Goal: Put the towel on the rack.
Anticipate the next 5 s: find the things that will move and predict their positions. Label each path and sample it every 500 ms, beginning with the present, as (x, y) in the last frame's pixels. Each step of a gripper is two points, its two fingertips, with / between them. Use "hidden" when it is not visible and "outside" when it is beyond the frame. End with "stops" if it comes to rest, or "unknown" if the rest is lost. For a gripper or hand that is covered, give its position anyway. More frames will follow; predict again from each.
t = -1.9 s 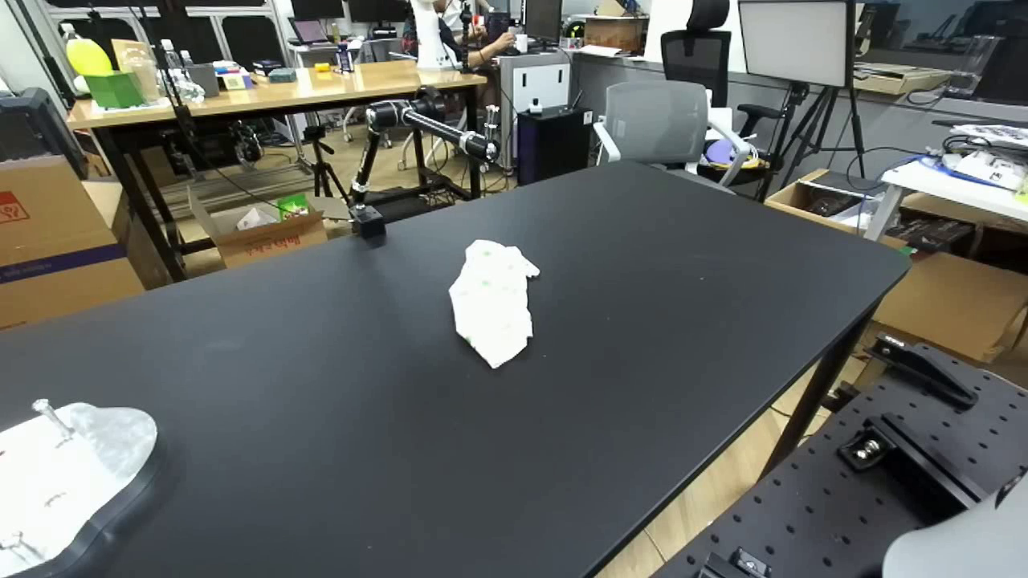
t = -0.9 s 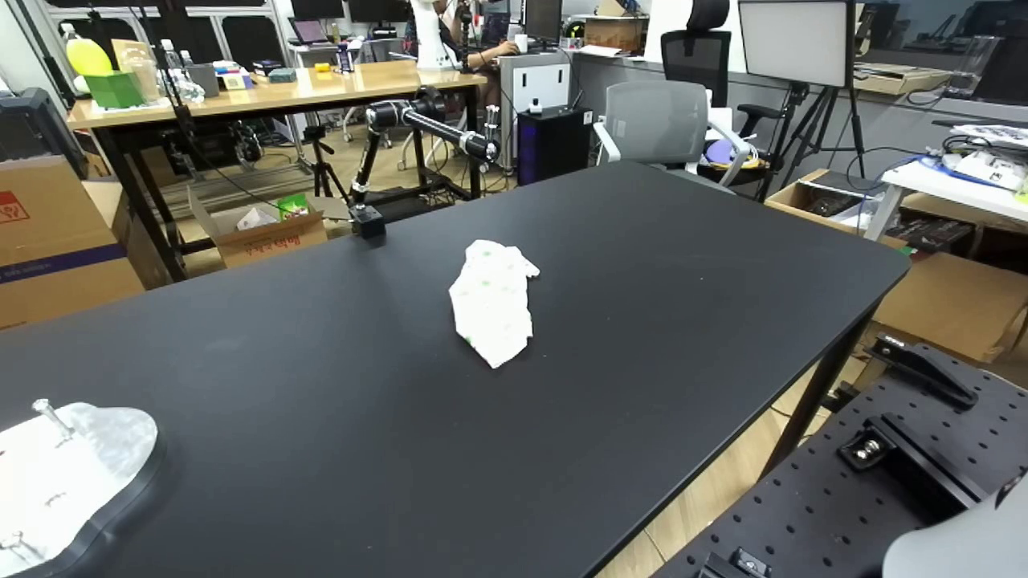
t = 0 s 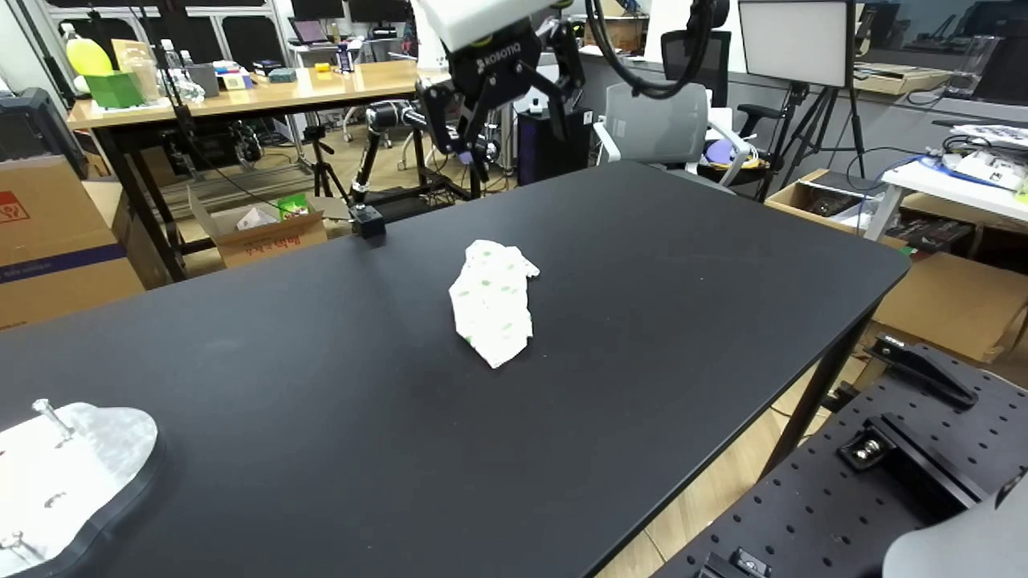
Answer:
gripper: (555, 135)/(484, 173) (561, 197)/(490, 222) (549, 191)/(479, 216) (551, 210)/(486, 227) (552, 234)/(492, 250) (554, 238)/(501, 259) (542, 258)/(491, 280) (533, 272)/(485, 291) (514, 298)/(492, 306) (501, 295)/(501, 295) (497, 247)/(496, 247)

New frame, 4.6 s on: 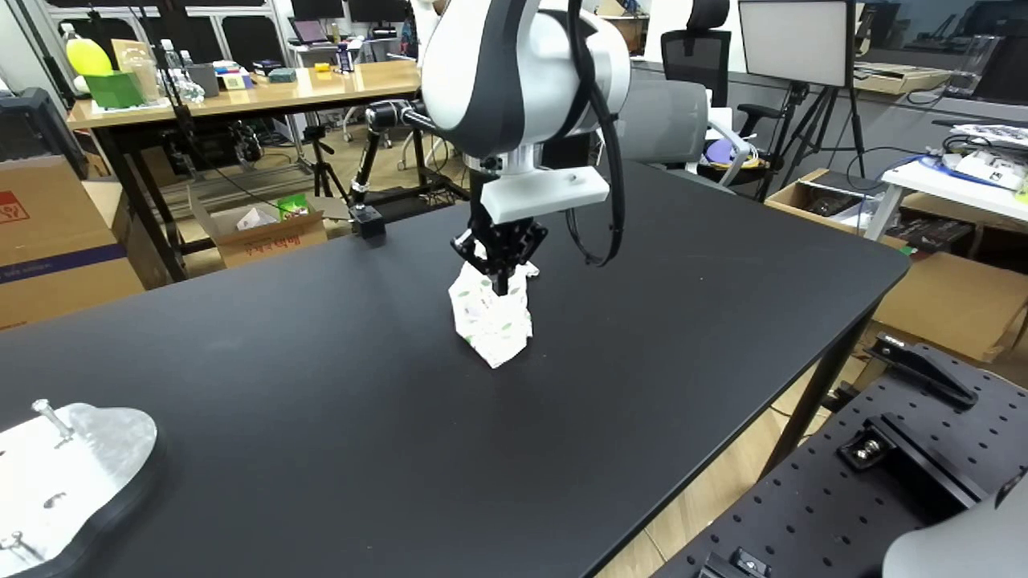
white patterned towel: (493, 302) (493, 302) (493, 302) (493, 302) (493, 302) (493, 302) (491, 304) (489, 306) (487, 308) (472, 239) (458, 170)
gripper: (501, 289)/(500, 289) (494, 232)/(493, 232) (515, 194)/(488, 208) (540, 219)/(486, 245) (541, 227)/(487, 254) (523, 255)/(475, 283) (496, 272)/(455, 296) (477, 287)/(460, 296) (459, 298)/(458, 299) (428, 271)/(427, 272) (443, 143)/(442, 143)

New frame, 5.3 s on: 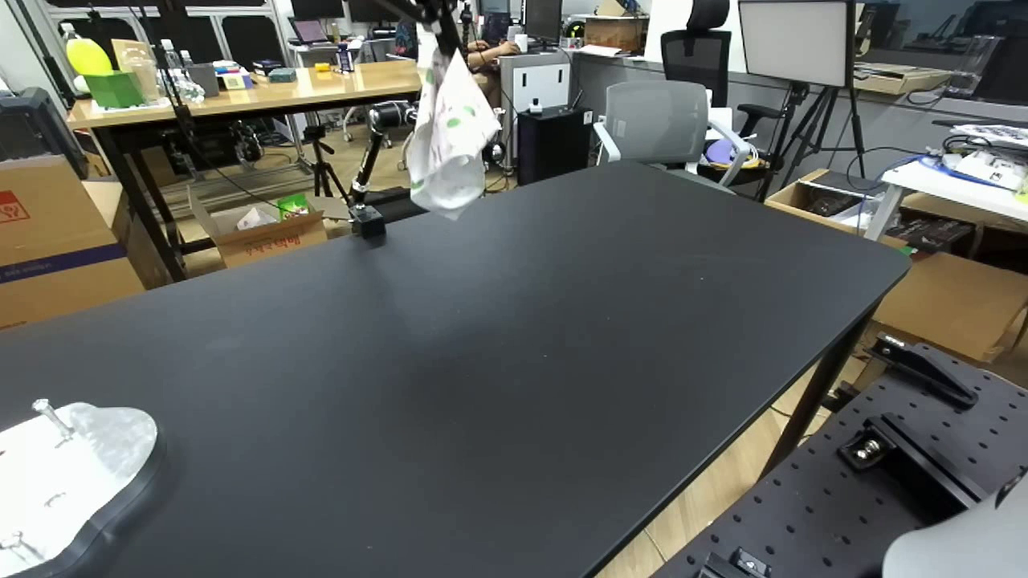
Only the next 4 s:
white patterned towel: (450, 133) (472, 59) (512, 77) (506, 107) (495, 120) (480, 123) (484, 133) stops
gripper: (451, 45)/(450, 45) outside outside/(525, 1) (516, 57)/(515, 58) (487, 48)/(486, 48) (462, 58)/(461, 59) (468, 92)/(467, 93) (474, 93)/(460, 102) (478, 60)/(435, 83)

